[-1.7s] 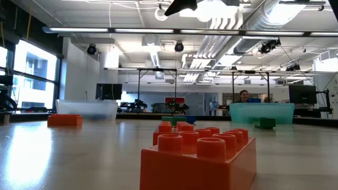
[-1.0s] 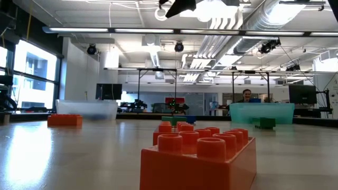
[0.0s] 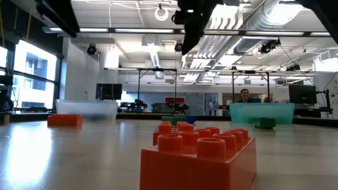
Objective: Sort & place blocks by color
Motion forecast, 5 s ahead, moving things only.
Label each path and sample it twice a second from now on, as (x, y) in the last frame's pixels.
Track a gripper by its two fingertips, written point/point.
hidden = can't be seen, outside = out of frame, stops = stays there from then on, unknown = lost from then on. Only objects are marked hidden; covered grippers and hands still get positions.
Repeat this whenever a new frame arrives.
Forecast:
blue block: (190, 120) (190, 120) (190, 120) (190, 120) (189, 120) (185, 118) (176, 92) (166, 56) (158, 22) (154, 4) (153, 1)
robot's left gripper: (78, 39)/(81, 36) (92, 35)/(99, 34) (102, 35)/(108, 34) (105, 33)/(111, 33) (105, 35)/(110, 34) (109, 33)/(114, 31) (111, 32)/(116, 30) (121, 24)/(125, 21) (130, 12)/(132, 6) (138, 2)/outside (147, 2)/outside
robot's right gripper: (182, 51)/(182, 55) (181, 77)/(179, 79) (186, 106)/(182, 106) (187, 118)/(184, 117) (190, 120)/(188, 119) (189, 119)/(188, 119) (182, 98)/(182, 99) (169, 59)/(170, 60) (159, 26)/(160, 28) (154, 3)/(154, 6) outside/(153, 2)

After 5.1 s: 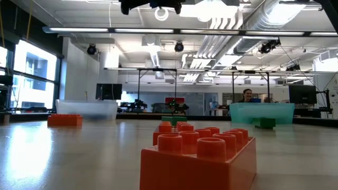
blue block: (153, 1) (153, 1) (153, 5) (135, 36) (111, 64) (102, 85) (96, 97) hidden hidden hidden hidden
robot's left gripper: outside outside (156, 0)/outside (141, 38)/(142, 37) (113, 68)/(114, 68) (103, 85)/(105, 85) (99, 99)/(101, 100) (95, 97)/(100, 100) stops
robot's right gripper: outside/(153, 2) outside/(153, 2) (153, 4)/(156, 11) (157, 13)/(161, 19) (164, 21)/(170, 29) (170, 25)/(177, 34) (192, 40)/(201, 45) (217, 66)/(227, 66) (249, 73)/(257, 69) (255, 76)/(272, 77) (256, 96)/(278, 97)

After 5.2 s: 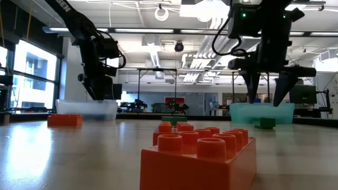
green block: (264, 123) (264, 123) (269, 123) (252, 104) (249, 91) (255, 98) hidden hidden hidden hidden hidden
robot's left gripper: (95, 97)/(100, 100) (95, 97)/(100, 100) (95, 97)/(100, 100) (96, 91)/(101, 93) (102, 79)/(107, 80) (117, 72)/(121, 70) (133, 62)/(135, 59) (140, 55)/(142, 50) (141, 45)/(146, 32) (142, 22)/(145, 7) (114, 46)/(122, 36)
robot's right gripper: (253, 104)/(275, 107) (254, 122)/(276, 126) (267, 129)/(276, 130) (246, 107)/(253, 108) (244, 91)/(250, 91) (256, 105)/(262, 105) (256, 107)/(266, 106) (251, 98)/(264, 96) (230, 73)/(240, 73) (217, 57)/(224, 60) (213, 28)/(212, 39)

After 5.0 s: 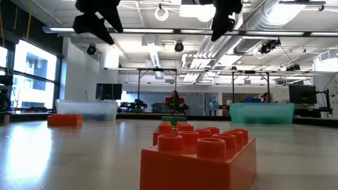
orange block: (199, 161) (199, 161) (199, 161) (199, 161) (199, 161) (201, 161) (201, 160) (194, 158) (167, 54) (175, 32) (198, 52)
robot's left gripper: (114, 46)/(122, 36) (104, 51)/(112, 44) (101, 52)/(109, 46) (101, 52)/(109, 46) (101, 52)/(109, 46) (101, 52)/(109, 46) (101, 52)/(109, 46) (101, 52)/(108, 46) (99, 52)/(102, 44) (114, 44)/(112, 36) (118, 47)/(119, 39)
robot's right gripper: (213, 31)/(213, 41) outside outside outside (249, 13)/(170, 41) (281, 134)/(184, 130) (269, 176)/(181, 158) (234, 166)/(200, 161) (180, 61)/(169, 67) (180, 36)/(174, 36) (200, 55)/(197, 53)

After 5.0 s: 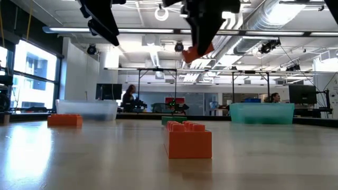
orange block: (198, 52) (228, 43) hidden hidden hidden hidden hidden hidden hidden (4, 2) hidden
robot's left gripper: (118, 47)/(119, 39) (131, 39)/(134, 30) (152, 14)/(154, 0) outside outside outside outside outside outside (74, 8)/outside outside
robot's right gripper: (200, 55)/(197, 53) (234, 51)/(234, 50) (229, 22)/(231, 24) outside outside outside outside outside outside outside outside

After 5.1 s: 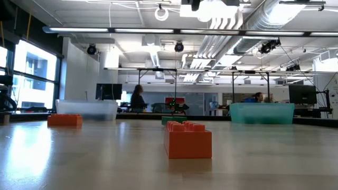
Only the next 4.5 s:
robot's left gripper: outside outside outside outside outside outside (26, 38)/outside (60, 36)/(39, 9) (67, 37)/(48, 12) (99, 24)/outside
robot's right gripper: outside outside (183, 0)/(186, 31) (222, 3)/(234, 40) (309, 23)/(335, 53) outside outside outside outside outside

